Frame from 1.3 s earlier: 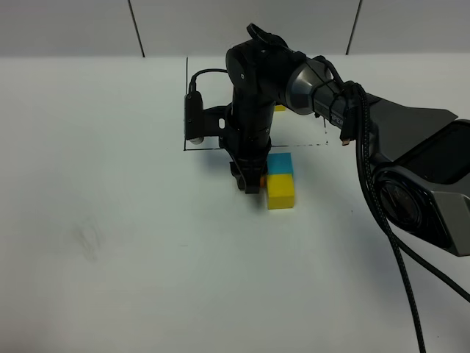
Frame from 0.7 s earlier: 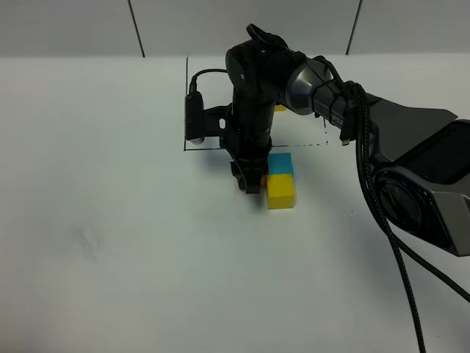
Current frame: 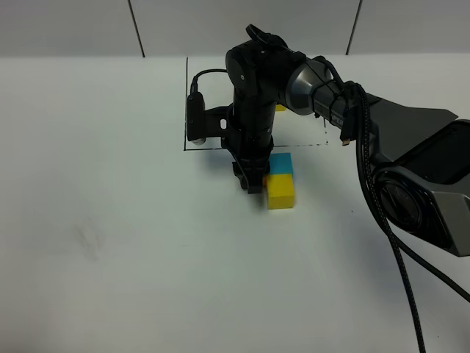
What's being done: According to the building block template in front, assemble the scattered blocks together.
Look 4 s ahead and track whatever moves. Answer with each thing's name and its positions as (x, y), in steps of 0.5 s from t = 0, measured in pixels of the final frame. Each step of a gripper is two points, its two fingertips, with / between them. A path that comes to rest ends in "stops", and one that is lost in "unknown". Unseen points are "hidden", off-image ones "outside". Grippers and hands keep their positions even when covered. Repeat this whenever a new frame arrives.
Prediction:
black robot gripper: (255, 191)/(253, 162) (256, 191)/(254, 162) (268, 161)/(274, 136) (286, 115)/(304, 95) (300, 79)/(328, 65) outside outside outside outside

